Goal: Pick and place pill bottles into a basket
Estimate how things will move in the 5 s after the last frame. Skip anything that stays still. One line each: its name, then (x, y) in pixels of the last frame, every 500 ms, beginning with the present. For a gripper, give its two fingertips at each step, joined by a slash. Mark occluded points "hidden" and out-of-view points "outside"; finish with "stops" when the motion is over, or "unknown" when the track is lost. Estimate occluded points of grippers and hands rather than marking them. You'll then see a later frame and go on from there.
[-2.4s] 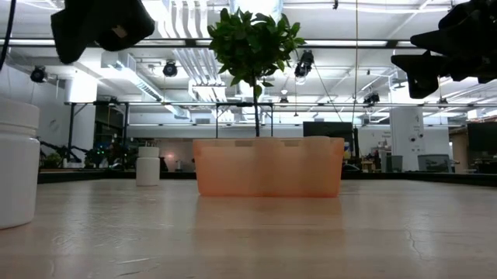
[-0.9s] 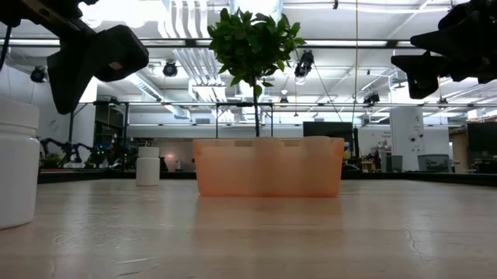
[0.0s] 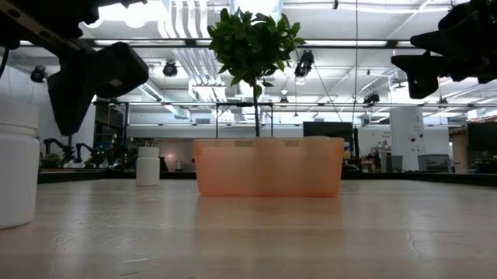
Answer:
white pill bottle: (2, 163) (2, 163) (12, 161) (15, 153) (108, 103) (187, 56) (208, 69) (224, 93) (228, 129) (237, 140) hidden
robot's left gripper: (85, 140)/outside (78, 158)/outside (67, 149)/(13, 132) (65, 143)/(24, 128) (132, 101)/(117, 83) (198, 52)/(194, 35) (213, 66)/(212, 53) (234, 82)/(234, 73) (238, 122)/(239, 117) (244, 126)/(246, 121) (236, 149)/(239, 145)

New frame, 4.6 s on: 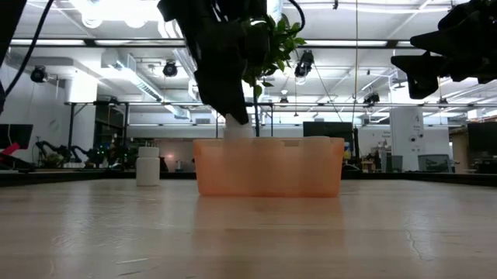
robot's left gripper: (248, 129)/(251, 124) (235, 150)/(238, 147) (235, 149)/(239, 142) (241, 105)/(245, 93) (201, 91)/(204, 79) (162, 114)/(170, 105) (145, 134)/(155, 126) (145, 132)/(158, 124) (138, 138)/(152, 133) (139, 145)/(153, 140) (136, 150)/(152, 145)

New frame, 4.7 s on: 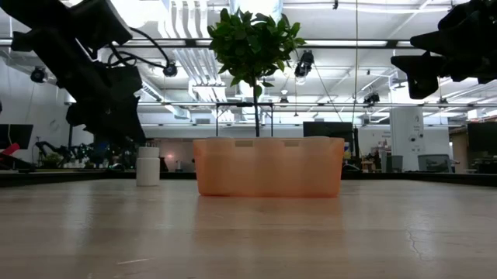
white pill bottle: (148, 167) (148, 167) (148, 167) (148, 167) (167, 152) (192, 120) (203, 101) (228, 107) (234, 133) (231, 149) hidden
robot's left gripper: (133, 152)/(148, 147) (139, 152)/(156, 149) (146, 160)/(165, 157) (150, 162)/(163, 158) (167, 147)/(175, 144) (194, 114)/(198, 107) (206, 94)/(207, 87) (231, 99)/(232, 92) (243, 124)/(244, 119) (237, 138)/(239, 136) (238, 138)/(240, 135)

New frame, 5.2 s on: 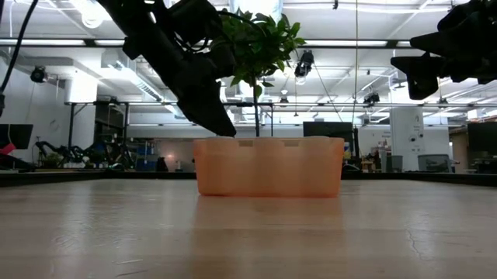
robot's left gripper: (237, 138)/(240, 135) (237, 138)/(240, 135) (238, 92)/(233, 81) (200, 40)/(195, 22) (161, 26)/(154, 6) (129, 26)/(119, 5) (122, 30)/(113, 10) (124, 42)/(115, 23) (130, 90)/(125, 75) (132, 96)/(126, 83) (133, 100)/(128, 87)

